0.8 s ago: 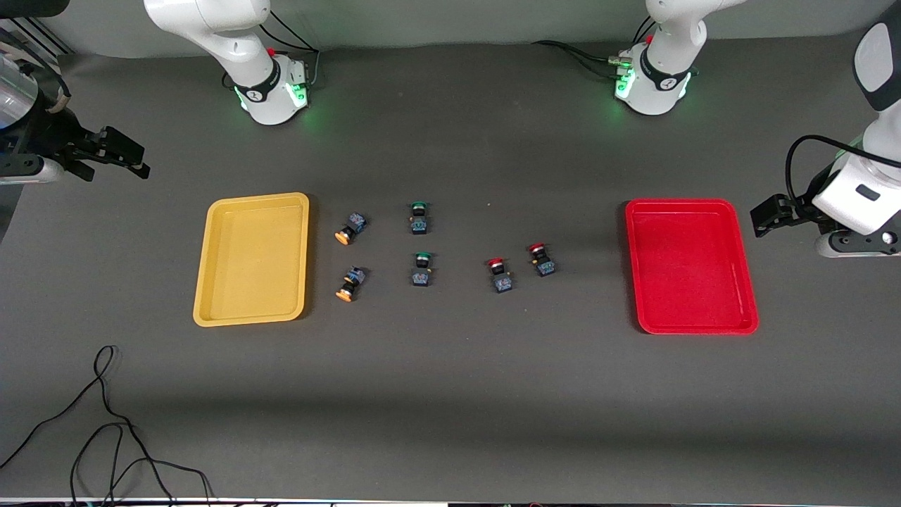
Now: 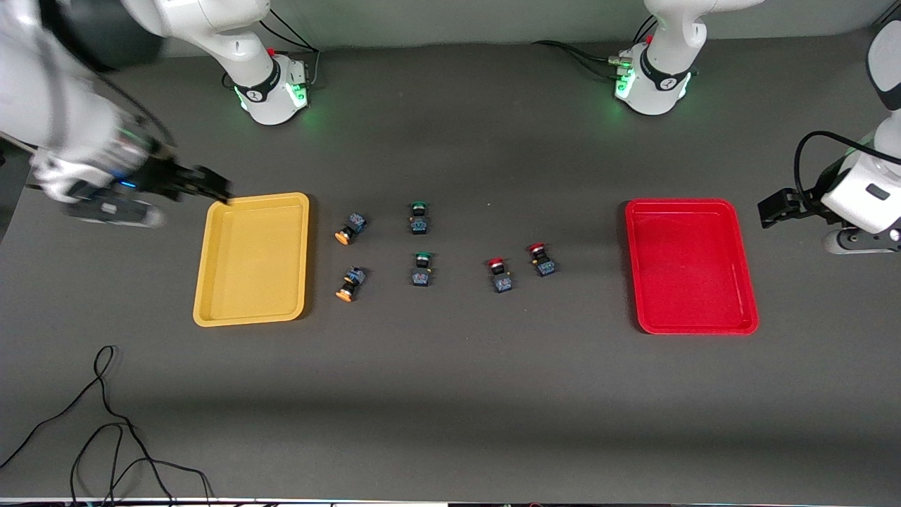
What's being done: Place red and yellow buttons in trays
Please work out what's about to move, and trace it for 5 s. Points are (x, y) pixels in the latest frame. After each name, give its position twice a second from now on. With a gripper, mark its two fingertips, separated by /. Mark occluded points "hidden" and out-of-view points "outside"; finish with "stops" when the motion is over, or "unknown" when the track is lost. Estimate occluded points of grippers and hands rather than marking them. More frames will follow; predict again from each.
yellow push button: (351, 228) (351, 228) (351, 228) (349, 229) (331, 230) (298, 230) (264, 231) stops
yellow push button: (351, 284) (351, 284) (351, 284) (351, 284) (351, 284) (351, 284) (351, 284) (351, 284) (351, 284) (347, 284) (320, 281)
red push button: (500, 275) (500, 275) (500, 275) (500, 275) (500, 275) hidden hidden hidden hidden (667, 244) hidden
robot's left gripper: (766, 223)/(826, 219) (770, 222)/(830, 218) (677, 234)/(730, 228) (551, 269)/(591, 255) (499, 279)/(533, 262) (488, 283)/(518, 268) (493, 279)/(508, 272) (548, 275)/(565, 266) (644, 251)/(664, 245) (667, 246)/(684, 242) (660, 246)/(692, 238)
robot's right gripper: (187, 198)/(233, 202) (311, 215)/(345, 231) (331, 219)/(358, 235) (342, 225)/(354, 233) (322, 223)/(335, 232) (256, 222)/(268, 231) (248, 226)/(263, 235) (252, 240)/(280, 260) (335, 263)/(363, 286) (344, 277)/(361, 291) (334, 277)/(344, 285)

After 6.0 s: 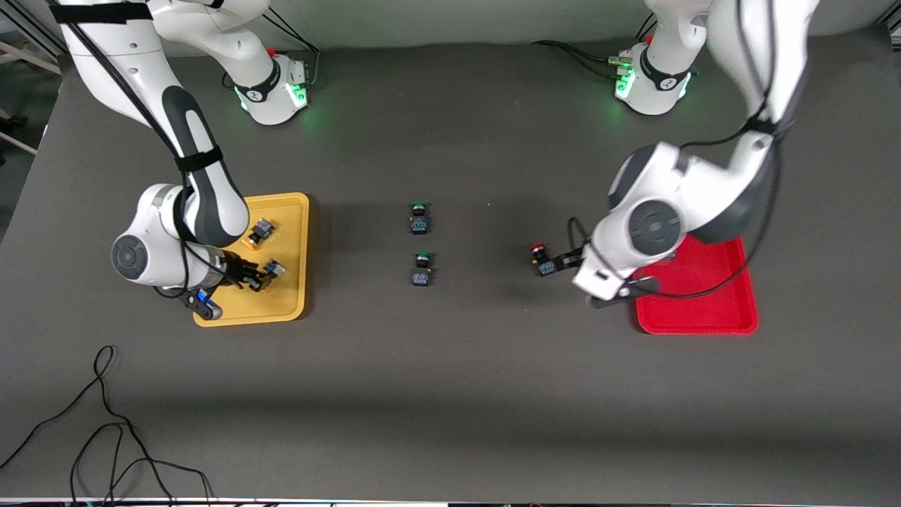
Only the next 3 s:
red push button: (542, 259) (542, 259) hidden (545, 261) (640, 259) (735, 265) (717, 277)
robot's left gripper: (569, 264)/(609, 252) (533, 275)/(568, 265) (524, 265)/(556, 256) (533, 264)/(549, 259) (627, 251)/(648, 246) (744, 265)/(765, 263) (698, 277)/(715, 277)
robot's right gripper: (256, 268)/(268, 277) (204, 257)/(234, 276) (149, 215)/(192, 225) (108, 193)/(158, 193) (108, 191)/(160, 190) (116, 198)/(168, 196) (112, 201)/(165, 199)

